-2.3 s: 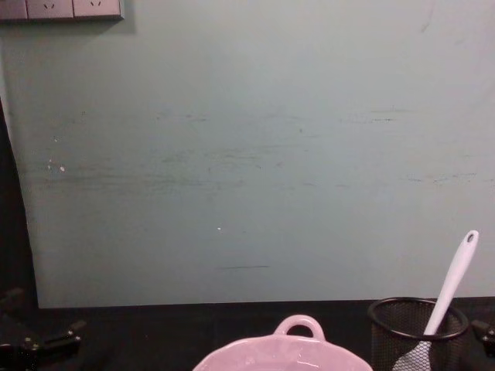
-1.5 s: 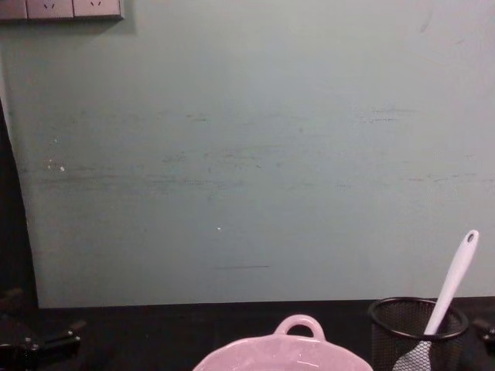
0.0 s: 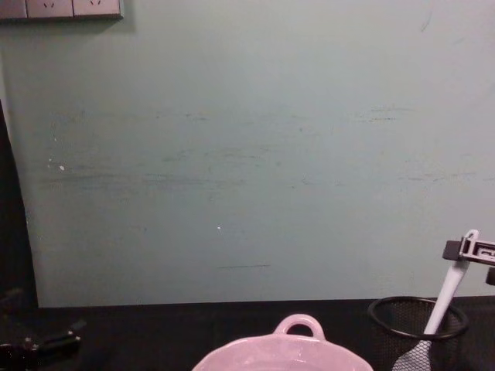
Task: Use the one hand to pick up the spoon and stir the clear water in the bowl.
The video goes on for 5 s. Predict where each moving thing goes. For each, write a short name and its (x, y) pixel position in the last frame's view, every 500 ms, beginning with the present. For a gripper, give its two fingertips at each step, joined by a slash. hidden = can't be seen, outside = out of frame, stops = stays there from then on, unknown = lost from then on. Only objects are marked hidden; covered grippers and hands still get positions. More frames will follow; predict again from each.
white silicone spatula spoon: (436, 313) (436, 313) (436, 313) (439, 312) (446, 291) (450, 196) (370, 180) (294, 231) (269, 301) (271, 301) (302, 301)
robot's right gripper: (448, 250)/(490, 273) (436, 243)/(478, 265) (443, 248)/(472, 263) (456, 254)/(465, 259) (457, 231)/(464, 233) (455, 126)/(462, 125) (372, 64)/(378, 63) (280, 162)/(286, 161) (242, 238)/(249, 233) (257, 228)/(263, 223) (290, 233)/(296, 228)

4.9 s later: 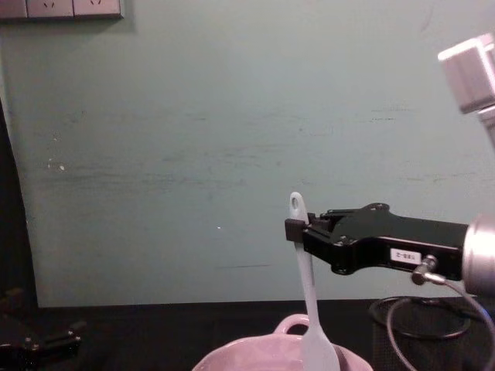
white silicone spatula spoon: (311, 294) (265, 328) (267, 296) (312, 293) (261, 317) (259, 289) (306, 287) (293, 289) (279, 291) (295, 299) (265, 305)
robot's right gripper: (291, 228)/(297, 223) (245, 258)/(252, 253) (250, 222)/(258, 218) (292, 219)/(300, 216) (245, 233)/(253, 230) (243, 213)/(251, 210) (287, 213)/(294, 210) (248, 235)/(257, 232) (261, 220)/(270, 217) (293, 220)/(301, 216) (234, 231)/(243, 228)

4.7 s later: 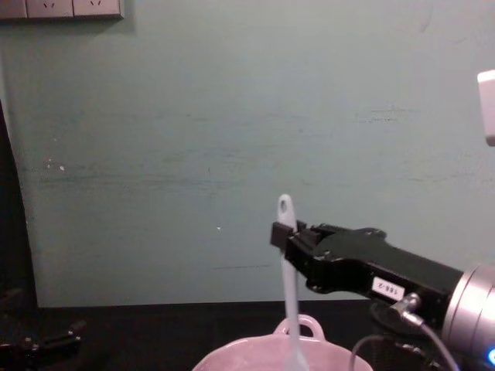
white silicone spatula spoon: (293, 311) (247, 301) (301, 295) (304, 296) (271, 302) (305, 287) (291, 325) (244, 320) (277, 302) (312, 300) (296, 302)
robot's right gripper: (277, 231)/(285, 228) (232, 223)/(241, 220) (286, 213)/(295, 210) (276, 240)/(285, 236) (239, 236)/(248, 233) (284, 214)/(293, 211) (267, 243)/(276, 240) (221, 240)/(230, 237) (251, 229)/(260, 226) (292, 226)/(300, 223) (331, 234)/(338, 229)

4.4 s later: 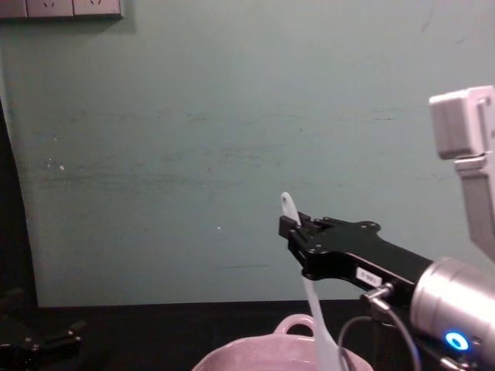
white silicone spatula spoon: (315, 300) (299, 302) (283, 303) (268, 305) (279, 303) (270, 316) (264, 328) (284, 319) (293, 311) (255, 304) (327, 237)
robot's right gripper: (285, 223)/(293, 220) (322, 230)/(330, 226) (329, 242)/(336, 237) (272, 233)/(279, 229) (265, 239)/(273, 235) (294, 248)/(301, 243) (255, 251)/(263, 246) (278, 237)/(285, 232) (284, 255)/(292, 250) (253, 234)/(262, 230) (320, 178)/(328, 177)

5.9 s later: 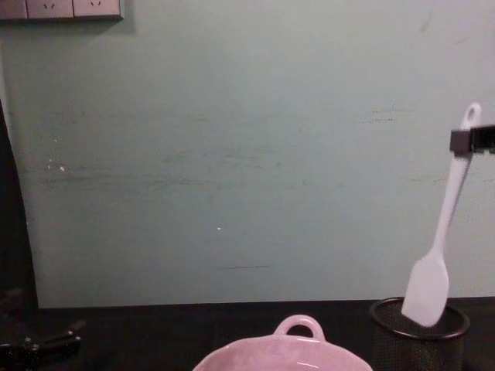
white silicone spatula spoon: (442, 217) (435, 274) (430, 300) (432, 305) (432, 305) (435, 305) (437, 306) stops
robot's right gripper: (456, 142)/(464, 143) (448, 198)/(455, 200) (441, 230)/(447, 231) (442, 243)/(448, 245) (443, 244)/(449, 245) (432, 243)/(453, 248) (424, 241)/(463, 249) (440, 248)/(485, 243) (477, 238)/outside outside outside

